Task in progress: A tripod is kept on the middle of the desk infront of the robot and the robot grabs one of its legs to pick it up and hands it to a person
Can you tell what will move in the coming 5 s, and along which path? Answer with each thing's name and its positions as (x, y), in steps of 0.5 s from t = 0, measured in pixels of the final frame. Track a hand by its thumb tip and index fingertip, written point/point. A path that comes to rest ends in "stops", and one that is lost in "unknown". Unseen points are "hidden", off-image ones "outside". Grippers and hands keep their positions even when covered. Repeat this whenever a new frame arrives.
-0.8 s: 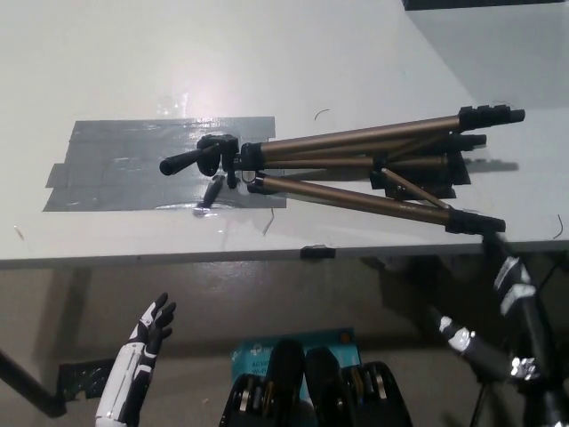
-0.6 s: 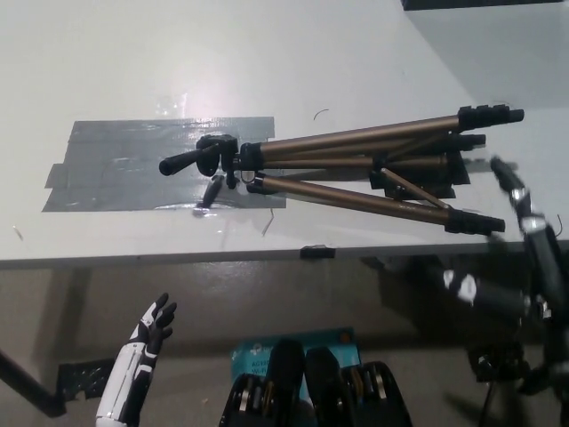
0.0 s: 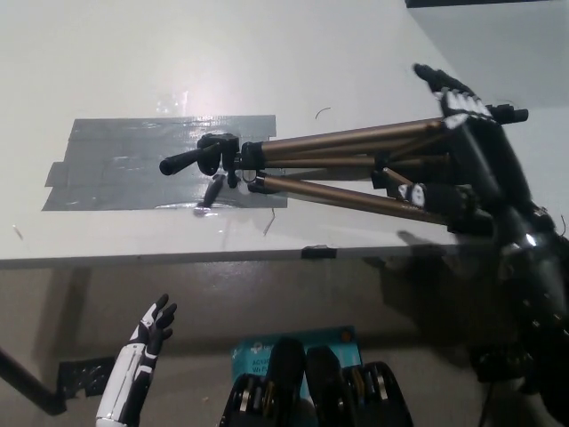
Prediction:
bronze and black tripod: (350, 165) (350, 165) (351, 164) (352, 163) (334, 136) (310, 86) (300, 54) (309, 71) (300, 60) hidden hidden
left robot hand: (171, 332)/(166, 294) (172, 332)/(167, 294) (172, 332)/(168, 295) (174, 333)/(171, 296) (174, 328)/(171, 291) (173, 321)/(170, 285) (172, 318)/(170, 282) (174, 327)/(170, 288) (177, 332)/(170, 292) (172, 327)/(170, 290) (173, 322)/(171, 285)
right robot hand: (390, 190)/(415, 67) (365, 160)/(348, 57) (369, 149)/(352, 47) (371, 141)/(366, 86) (352, 95)/(358, 64) (336, 41)/(355, 30) (328, 15)/(350, 6) (325, 47)/(336, 9) (310, 88)/(317, 9) (318, 157)/(327, 50) (360, 276)/(383, 166)
person's hand: outside outside outside outside outside outside (314, 36)/(333, 59) (306, 43)/(333, 57) (303, 31)/(331, 39) outside outside

